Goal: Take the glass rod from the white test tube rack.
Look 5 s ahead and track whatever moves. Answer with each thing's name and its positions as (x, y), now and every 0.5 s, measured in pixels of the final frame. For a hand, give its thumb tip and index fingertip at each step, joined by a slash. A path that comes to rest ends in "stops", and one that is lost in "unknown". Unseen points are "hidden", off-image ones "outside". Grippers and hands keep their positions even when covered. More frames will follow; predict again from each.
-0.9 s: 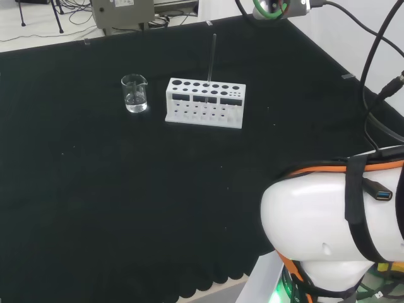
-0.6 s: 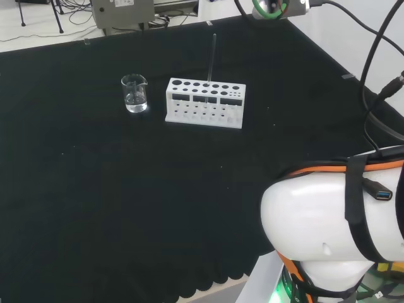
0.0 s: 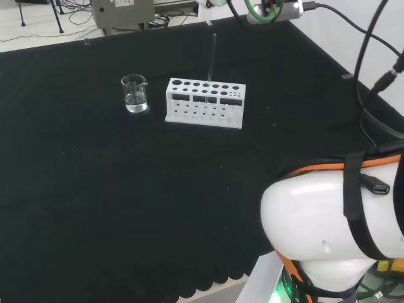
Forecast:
white five-fingered robot hand: (209, 4)/(201, 1) (218, 2)/(211, 0) outside outside outside outside outside (214, 6)/(207, 5) (216, 13)/(209, 13) (214, 24)/(207, 24) (212, 30)/(205, 31)

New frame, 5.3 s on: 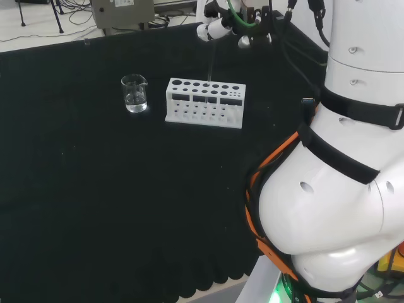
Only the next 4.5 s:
clear glass rod: (210, 73) (210, 73) (210, 73) (210, 73) (210, 73) (210, 73) (211, 73) (208, 58) (204, 39) (201, 25)
white five-fingered robot hand: (210, 33)/(203, 34) (212, 37)/(205, 38) (212, 40)/(205, 41) (212, 44)/(206, 44) (213, 47)/(207, 47) (214, 48)/(208, 49) (217, 47)/(212, 50) (214, 37)/(209, 39) (210, 25)/(204, 24) (206, 15)/(200, 12)

